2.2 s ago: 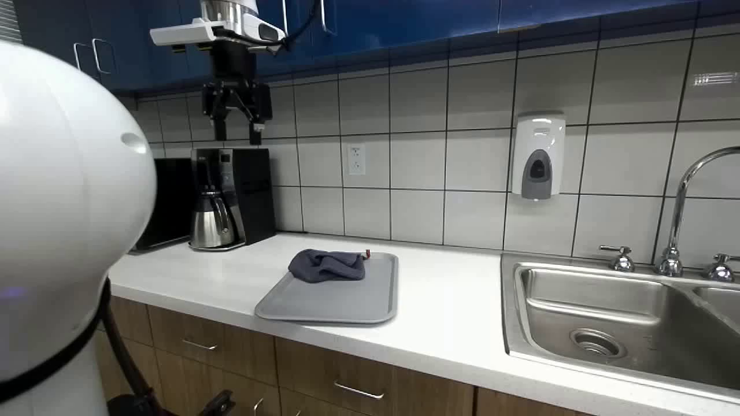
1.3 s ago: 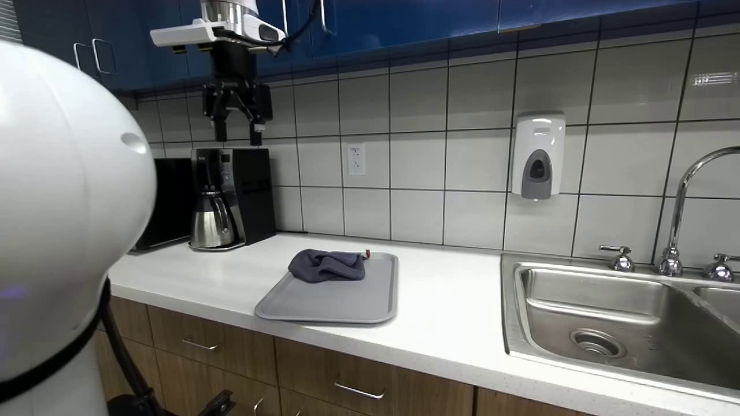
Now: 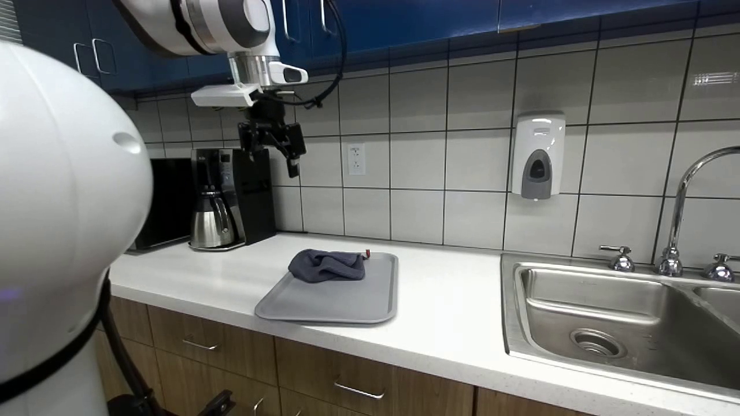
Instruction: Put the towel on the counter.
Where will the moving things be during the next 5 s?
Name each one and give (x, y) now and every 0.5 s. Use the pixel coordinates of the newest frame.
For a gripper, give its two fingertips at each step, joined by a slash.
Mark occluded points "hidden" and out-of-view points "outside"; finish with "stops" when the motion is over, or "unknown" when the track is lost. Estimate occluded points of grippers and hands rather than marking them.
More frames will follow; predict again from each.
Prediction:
gripper: (294, 176)/(262, 172) (311, 194)/(280, 191) (321, 211)/(290, 209) (325, 226)/(297, 222) (323, 239)/(298, 233) (325, 250)/(304, 243) (329, 259)/(310, 252) (328, 267)/(310, 260) (330, 275)/(314, 268) (329, 271)/(322, 269) (327, 268)/(325, 267)

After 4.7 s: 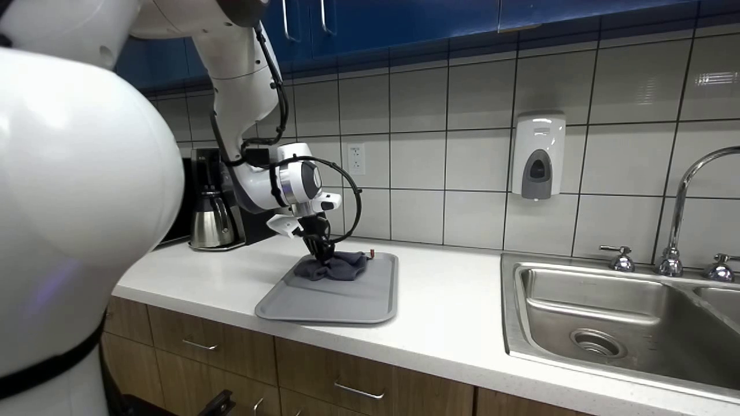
dark gray towel: (332, 266) (332, 261) (311, 251) (289, 240) (270, 237) (254, 242) (238, 248) (231, 256) (231, 267) (231, 276) (231, 276)
gripper: (327, 270)/(324, 269) (326, 264)/(324, 263) (315, 251)/(313, 250) (290, 237)/(288, 236) (256, 229)/(253, 228) (232, 232)/(229, 231) (224, 240)/(221, 240) (226, 255)/(223, 255) (230, 263)/(222, 262) (239, 254)/(220, 251) (250, 242)/(230, 239)

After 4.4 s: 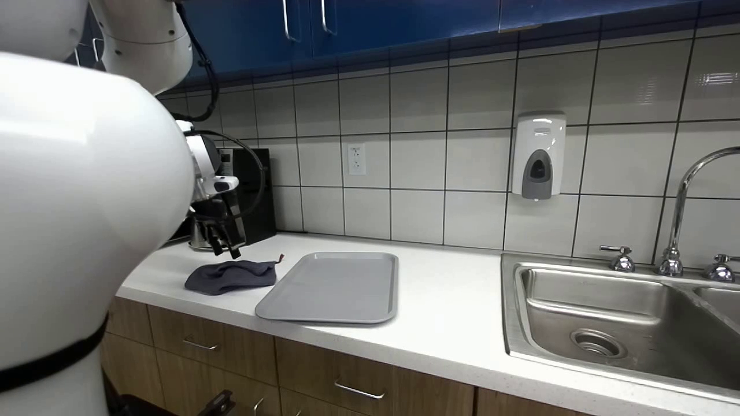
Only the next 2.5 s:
gripper: (237, 256)/(220, 254) (247, 245)/(228, 241) (260, 236)/(238, 232) (272, 232)/(247, 227) (285, 221)/(257, 216) (294, 209)/(263, 202)

